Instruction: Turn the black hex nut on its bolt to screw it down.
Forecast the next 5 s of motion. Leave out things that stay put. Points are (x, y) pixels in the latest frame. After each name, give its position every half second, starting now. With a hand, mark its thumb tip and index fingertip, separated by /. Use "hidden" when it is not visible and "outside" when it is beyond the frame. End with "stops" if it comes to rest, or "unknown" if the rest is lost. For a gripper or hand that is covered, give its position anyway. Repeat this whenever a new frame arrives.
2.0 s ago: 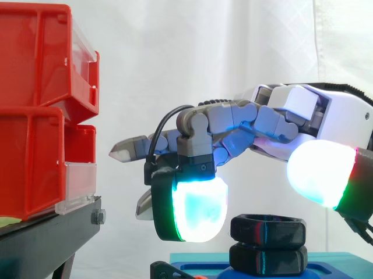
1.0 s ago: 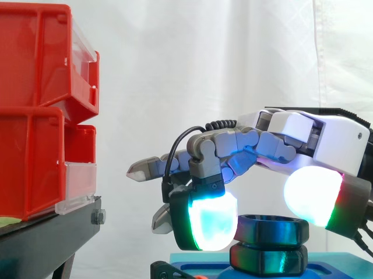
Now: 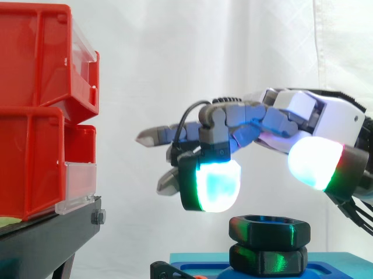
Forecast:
robot hand with glowing fingertips: (298, 178)/(223, 208) (294, 147)/(207, 188) (299, 169)/(214, 206) (303, 191)/(220, 225) (308, 213)/(226, 243) (312, 224)/(226, 251) (311, 228)/(226, 253) (304, 222)/(223, 246) (299, 218)/(223, 239) (298, 216)/(227, 232) (295, 170)/(216, 194)

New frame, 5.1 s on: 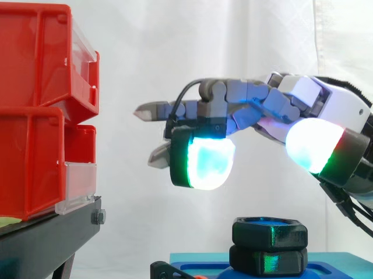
robot hand with glowing fingertips: (295, 160)/(214, 186) (299, 193)/(197, 213) (299, 234)/(194, 238) (300, 257)/(204, 250) (303, 262)/(219, 254) (301, 256)/(223, 250) (300, 247)/(222, 245) (300, 238)/(221, 239) (302, 224)/(224, 224) (313, 210)/(221, 219) (323, 229)/(226, 242)

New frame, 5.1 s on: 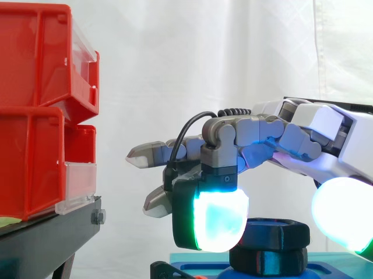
robot hand with glowing fingertips: (325, 234)/(228, 247) (316, 231)/(226, 242) (311, 233)/(226, 241) (311, 237)/(224, 243) (310, 234)/(222, 239) (310, 218)/(224, 225) (302, 230)/(201, 214) (296, 249)/(178, 208) (302, 249)/(181, 215) (296, 217)/(177, 207) (291, 216)/(190, 203)

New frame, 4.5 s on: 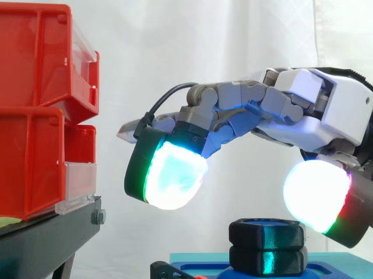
robot hand with glowing fingertips: (296, 217)/(177, 207) (291, 216)/(190, 203) (294, 215)/(201, 208) (303, 213)/(204, 221) (304, 219)/(203, 231) (312, 243)/(212, 253) (311, 266)/(217, 262) (301, 278)/(224, 271) (287, 276)/(223, 263) (285, 275)/(226, 260) (284, 274)/(229, 258)

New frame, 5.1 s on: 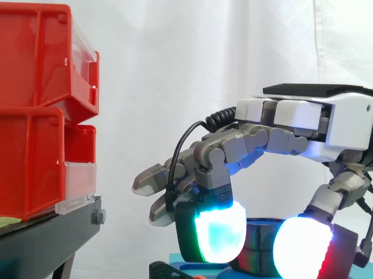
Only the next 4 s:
robot hand with glowing fingertips: (283, 273)/(229, 257) (303, 276)/(195, 265) (347, 162)/(230, 164) (363, 126)/(303, 125) (372, 128)/(350, 124) (372, 162)/(355, 153) (372, 158)/(357, 145) (372, 154)/(360, 138) (372, 154)/(360, 138)

